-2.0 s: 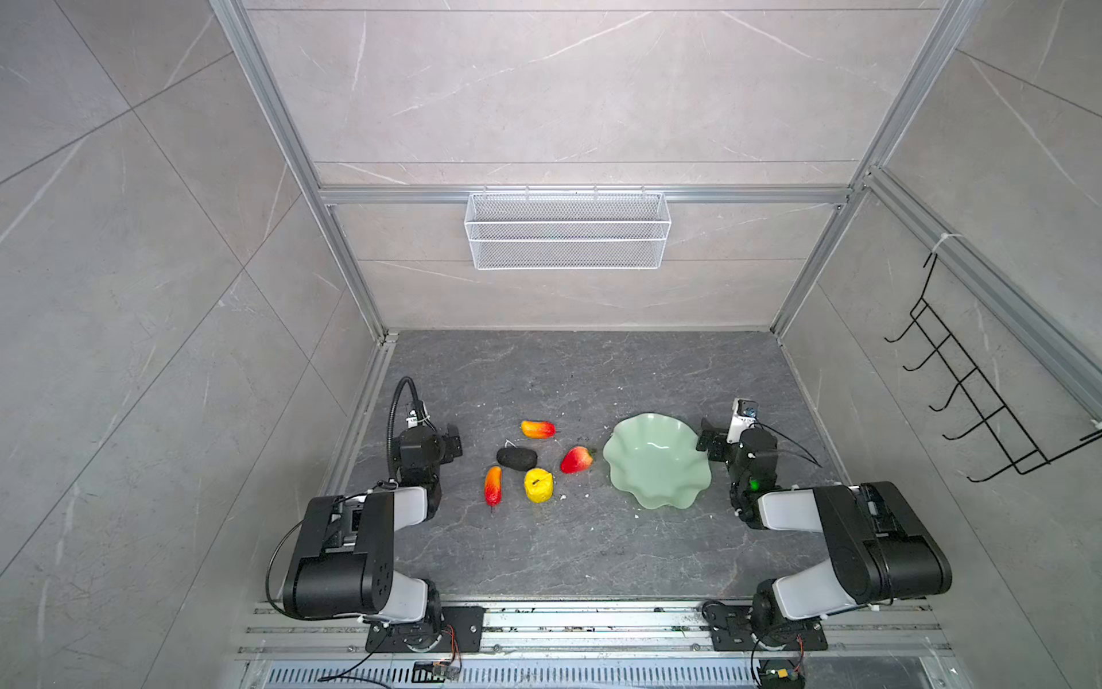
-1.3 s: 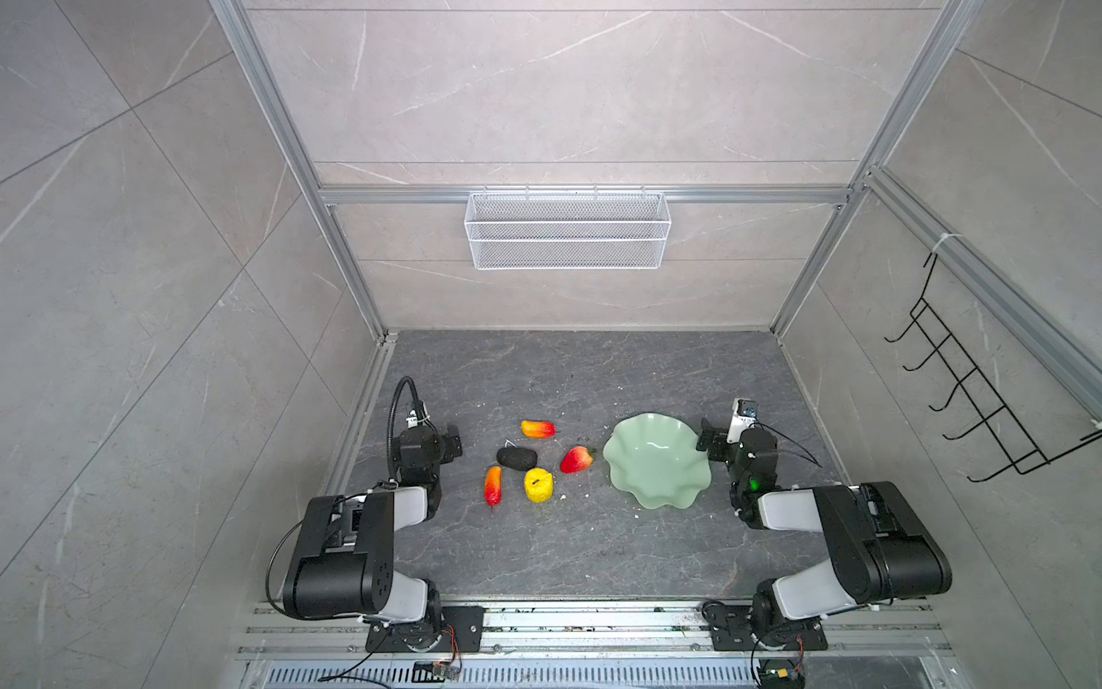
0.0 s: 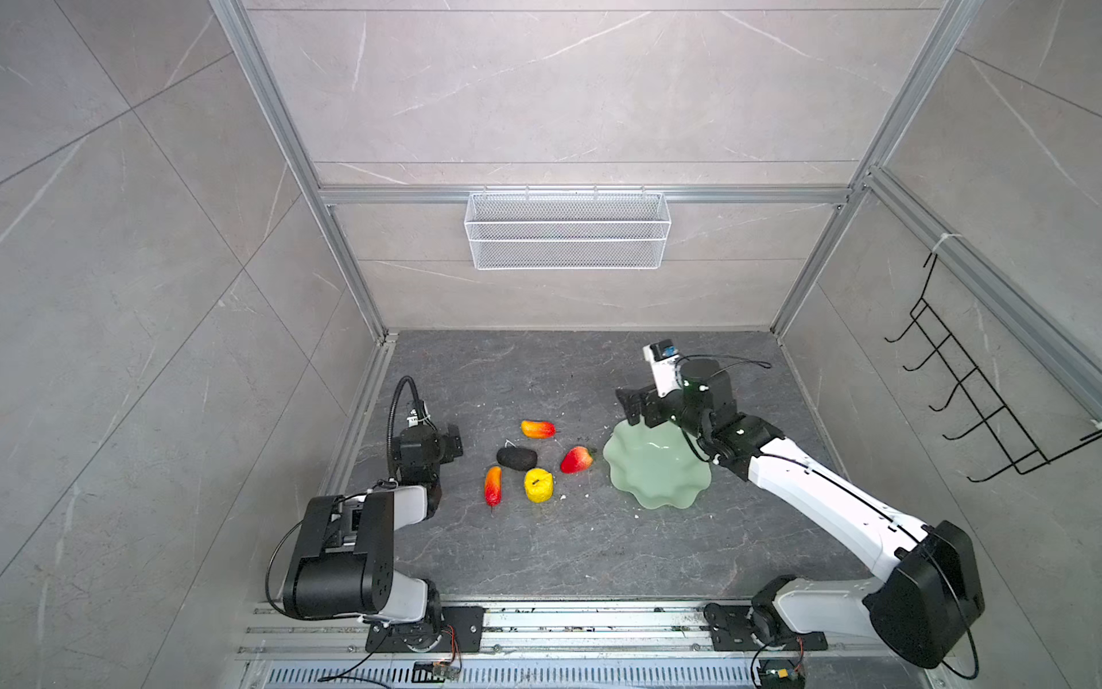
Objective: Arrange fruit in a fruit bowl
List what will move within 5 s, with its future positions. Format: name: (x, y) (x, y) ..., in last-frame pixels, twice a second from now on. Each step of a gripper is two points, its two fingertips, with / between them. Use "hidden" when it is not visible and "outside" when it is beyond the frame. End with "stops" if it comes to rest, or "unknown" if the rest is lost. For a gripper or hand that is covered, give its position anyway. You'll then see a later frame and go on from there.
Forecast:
yellow apple: (539, 486) (539, 486) hidden hidden (568, 462) (649, 450) hidden (653, 456) (653, 456) hidden hidden
left gripper: (453, 425)/(434, 425) (467, 410)/(463, 391) (472, 463)/(474, 437) stops
right gripper: (630, 425)/(618, 393) (558, 494)/(535, 470) (538, 511)/(520, 487) (538, 502)/(522, 482) (573, 482)/(557, 461) (648, 467)/(636, 443) (648, 471)/(637, 446) (632, 475)/(617, 448) (570, 480)/(551, 455) (535, 482)/(511, 455) (534, 481)/(510, 454)

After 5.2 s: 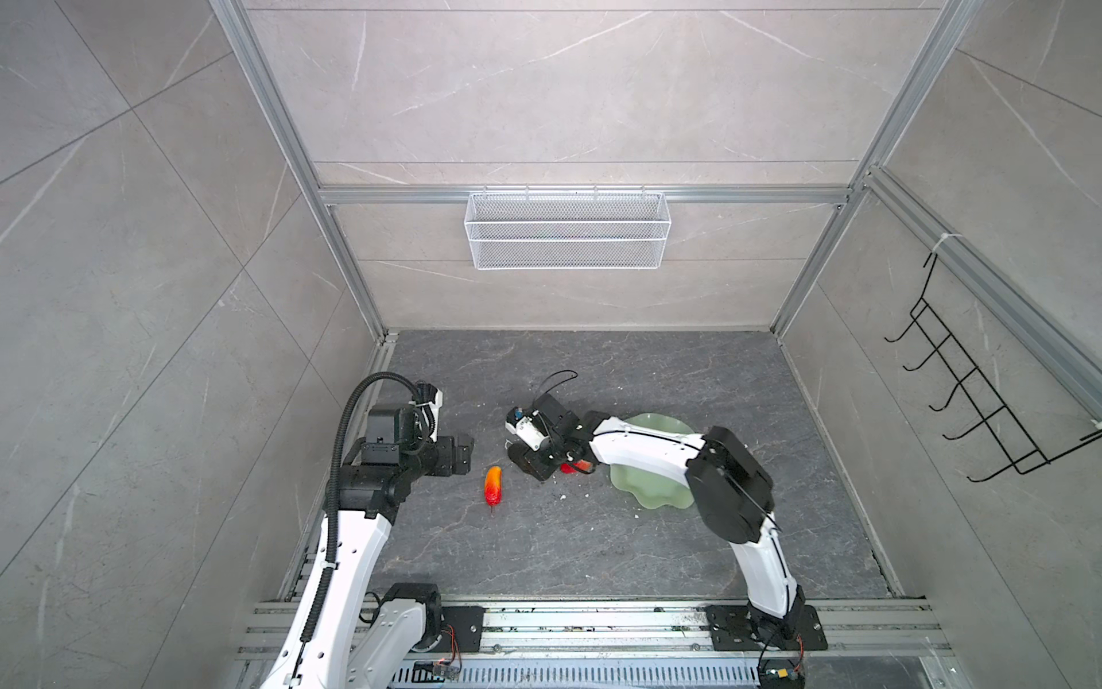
dark avocado: (525, 455) (627, 462) (637, 468) (647, 474) stops
orange-red mango: hidden (537, 429) (537, 429) (537, 429) (537, 429) (541, 435) (545, 442) (549, 448) (585, 428) (677, 455) (677, 456)
right gripper: (537, 481)/(513, 453) (630, 486)/(611, 460) (623, 484)/(604, 457) (616, 483)/(596, 455) (584, 474)/(563, 448) (572, 470)/(553, 446) (560, 466)/(542, 444) (548, 462)/(532, 443) (588, 447)/(574, 428) (673, 467)/(663, 444) (672, 463)/(663, 443)

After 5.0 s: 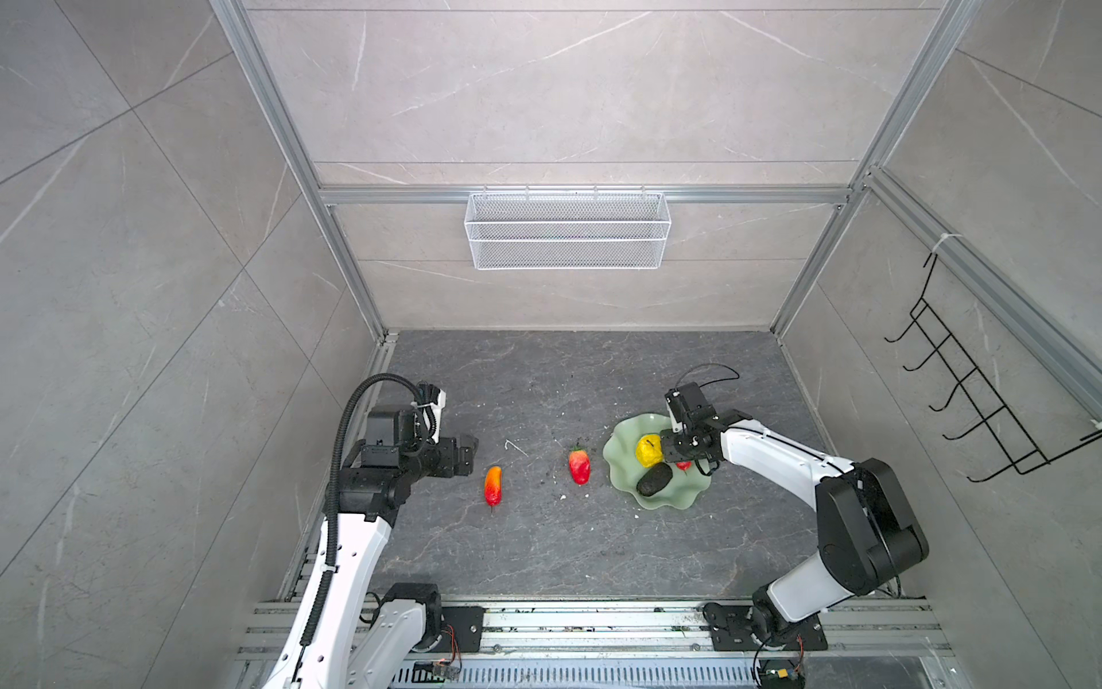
red strawberry: (579, 465) (579, 465) (579, 465) (579, 465) (579, 466) (602, 459) (632, 450) (628, 459) (630, 463) hidden (630, 463)
right gripper: (672, 463)/(663, 443) (643, 458)/(631, 429) (593, 472)/(576, 443) (575, 481)/(556, 455) (572, 481)/(556, 458) (598, 474)/(582, 452) (630, 467)/(615, 444) (622, 466)/(605, 442) (582, 477)/(563, 452) (513, 502)/(497, 476) (493, 503)/(481, 475)

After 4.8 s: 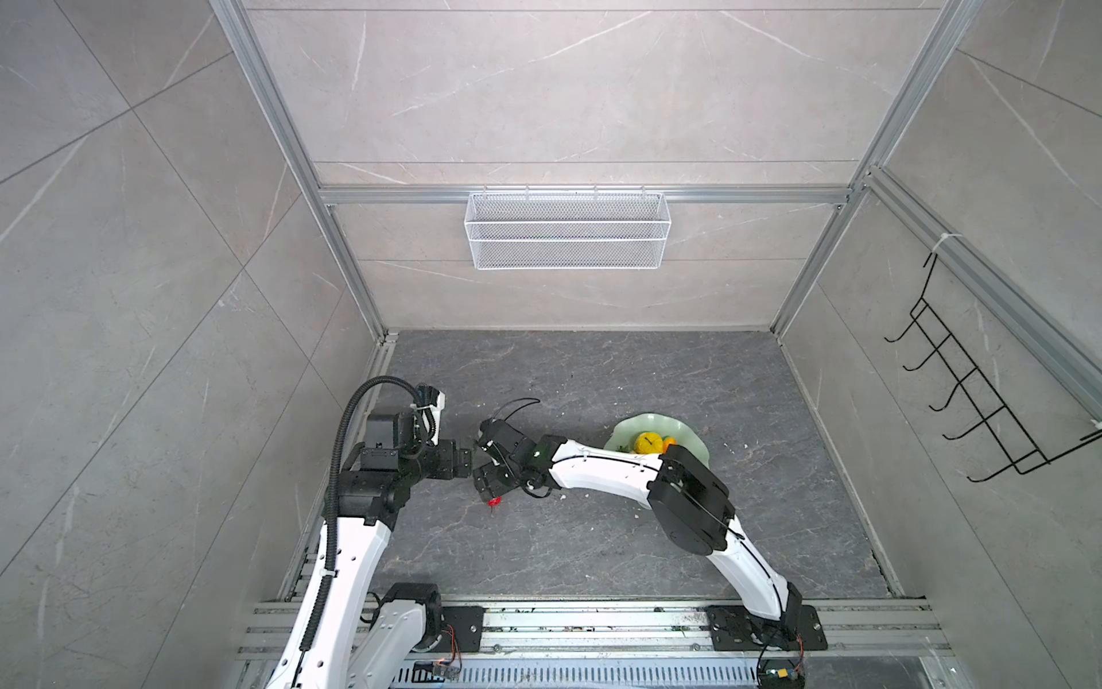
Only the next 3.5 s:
orange-red mango: (492, 486) (506, 486) (587, 436) hidden (687, 465) stops
left gripper: (470, 474)/(472, 448) (470, 475)/(472, 448) (470, 475)/(472, 448) (470, 477)/(472, 449) (470, 478)/(472, 451) (469, 476)/(471, 448) (464, 460)/(457, 442) (456, 438)/(436, 436)
right gripper: (487, 503)/(475, 474) (501, 503)/(489, 477) (584, 462)/(575, 434) (658, 473)/(651, 447) (676, 477)/(670, 452) (676, 465)/(675, 434) (685, 454)/(689, 423) (702, 450)/(709, 424)

